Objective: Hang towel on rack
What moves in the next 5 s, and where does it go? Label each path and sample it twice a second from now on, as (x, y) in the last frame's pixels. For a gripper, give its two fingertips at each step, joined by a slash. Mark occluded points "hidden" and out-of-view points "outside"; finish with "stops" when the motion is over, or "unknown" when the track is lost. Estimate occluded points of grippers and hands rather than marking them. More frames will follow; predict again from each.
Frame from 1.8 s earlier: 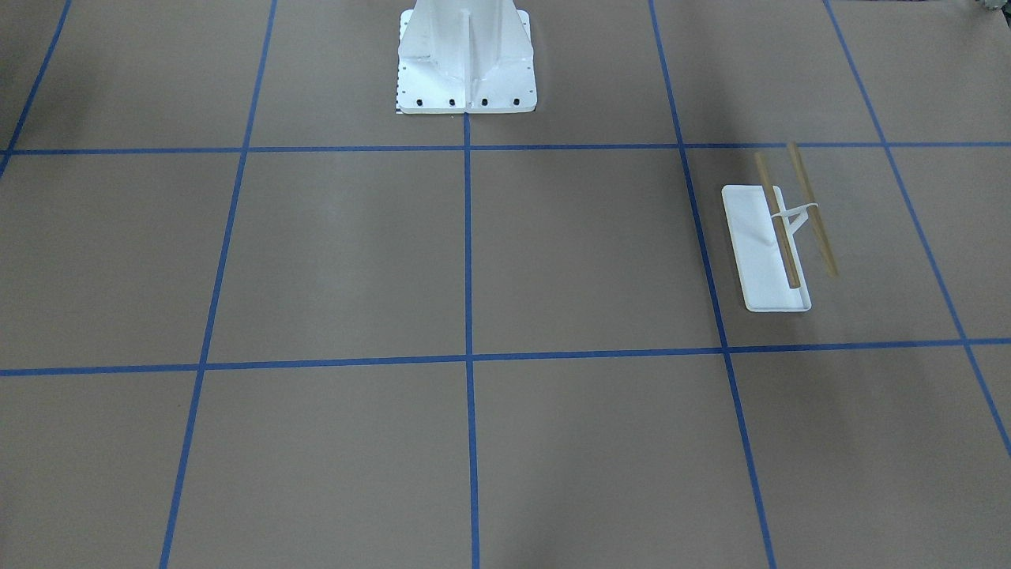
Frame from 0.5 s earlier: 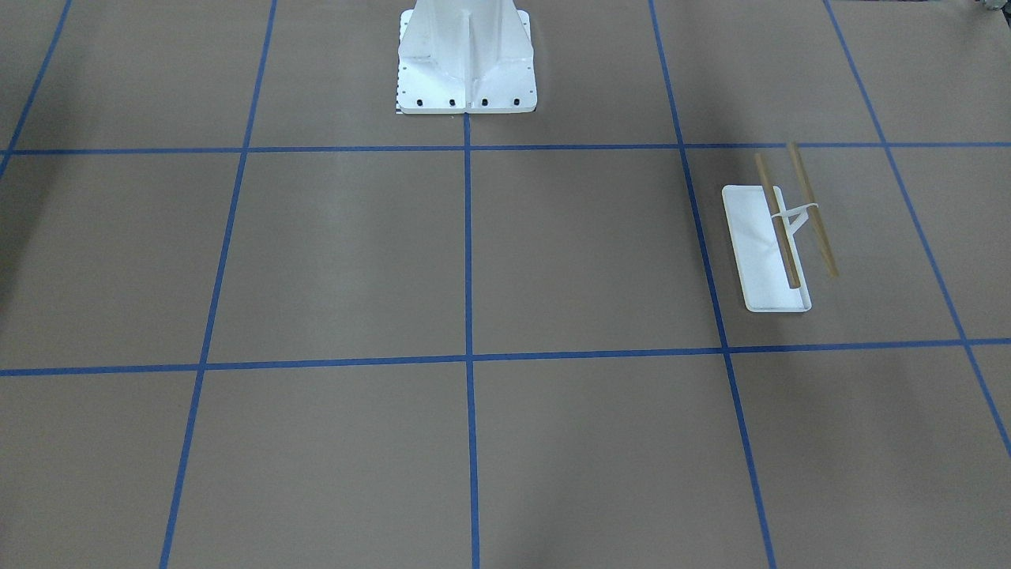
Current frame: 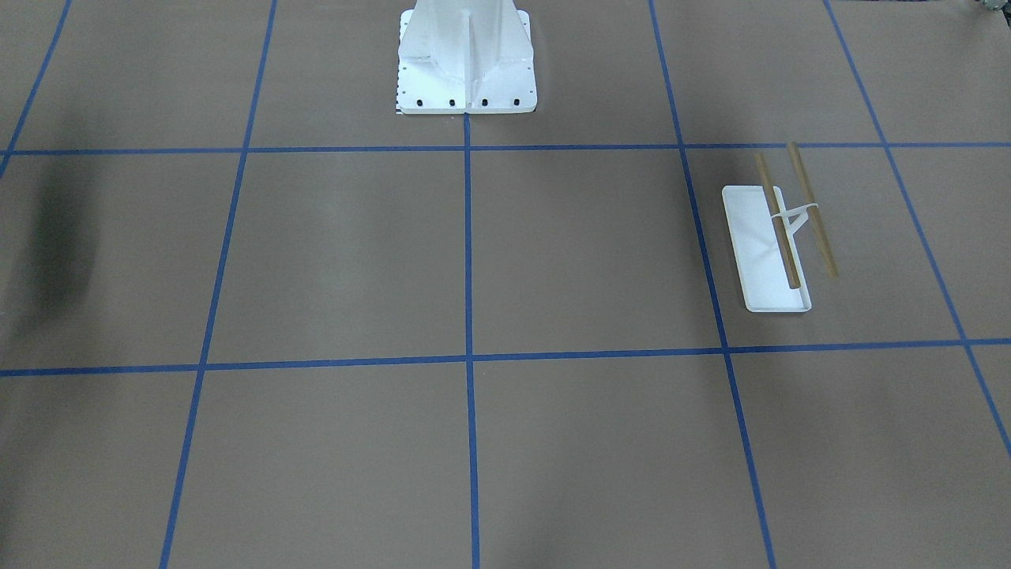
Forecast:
grey and blue towel: hidden hidden hidden (269, 238) (338, 218) (379, 201) (391, 196) (397, 193) (403, 192) (419, 201) (436, 209)
robot's left gripper: outside outside/(953, 282) (877, 303)/(829, 309) (693, 279)/(649, 298) (575, 247)/(529, 267) (498, 212)/(448, 225) (462, 201)/(408, 211) (436, 190)/(381, 199) (411, 187)/(379, 193) (398, 195)/(396, 195) (433, 206)/(431, 207)
robot's right gripper: outside outside (144, 229)/(142, 230) (239, 206)/(237, 206) (313, 182)/(311, 182) (360, 165)/(358, 166) (377, 156)/(375, 156) (388, 149)/(387, 150) (388, 150)/(387, 150) (376, 155)/(374, 156) (366, 146)/(334, 159)

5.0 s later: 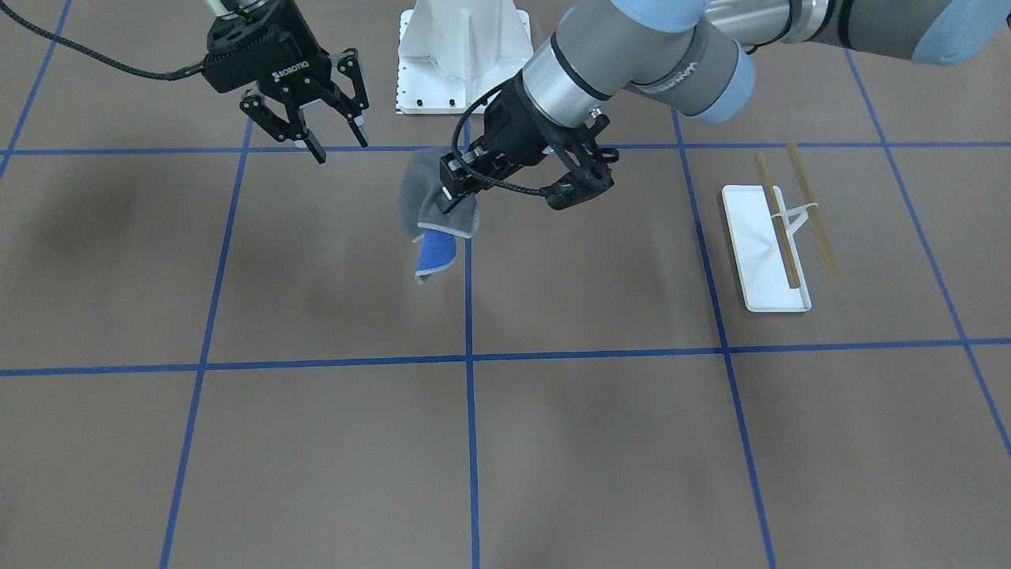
grey and blue towel: (438, 210) (551, 209) (664, 207) (777, 205) (813, 219) (818, 230) (816, 241) (801, 248) (791, 253) stops
robot's left gripper: (440, 206)/(439, 207) (549, 208)/(548, 208) (655, 203)/(654, 203) (793, 197)/(792, 198) (859, 207)/(859, 207) (877, 223)/(876, 223) (872, 226)/(860, 229) (876, 212)/(838, 220) (946, 220)/(900, 225) outside/(996, 219) outside
robot's right gripper: (364, 145)/(328, 160) (321, 158)/(255, 176) (257, 197)/(187, 211) (200, 232)/(131, 240) (188, 243)/(119, 249) (189, 245)/(119, 251) (177, 247)/(108, 253) (132, 255)/(64, 259) (8, 255)/outside outside outside

